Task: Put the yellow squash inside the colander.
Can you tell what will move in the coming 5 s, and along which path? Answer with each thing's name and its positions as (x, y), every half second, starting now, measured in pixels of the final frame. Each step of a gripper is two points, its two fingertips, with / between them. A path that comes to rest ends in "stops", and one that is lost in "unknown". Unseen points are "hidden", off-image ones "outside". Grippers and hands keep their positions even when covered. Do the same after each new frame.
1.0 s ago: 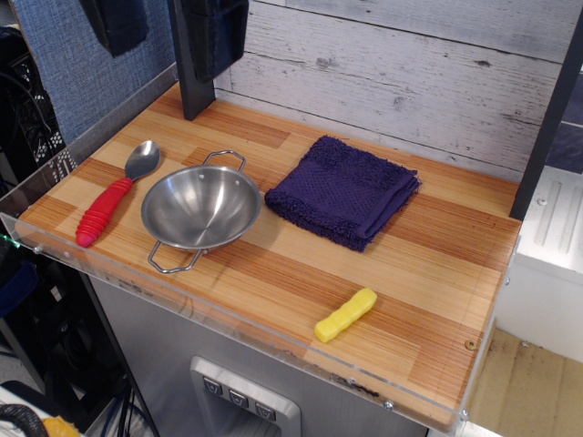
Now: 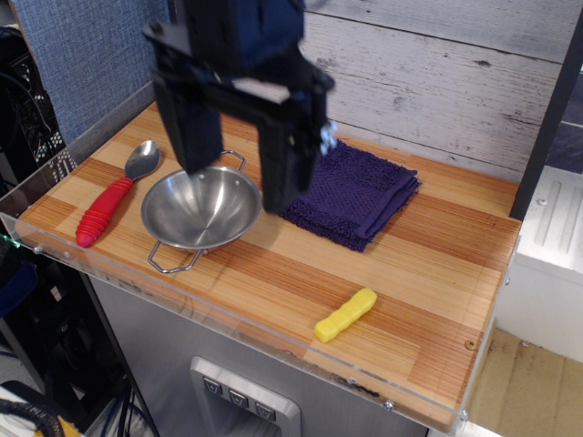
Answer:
yellow squash: (345, 315) (345, 315) (345, 315) (345, 315) (345, 315) (350, 271) (354, 228) (224, 149) (167, 187) (179, 208) (205, 219)
black robot gripper: (200, 169)/(280, 209) (234, 229)/(305, 264) (259, 273)/(324, 307) (275, 294)/(336, 333) (283, 311)/(342, 350) (304, 280)/(344, 305) (325, 249)/(347, 261) (192, 170)/(217, 178) (133, 208)/(155, 215) (145, 219)/(169, 228) (159, 187)/(205, 200)

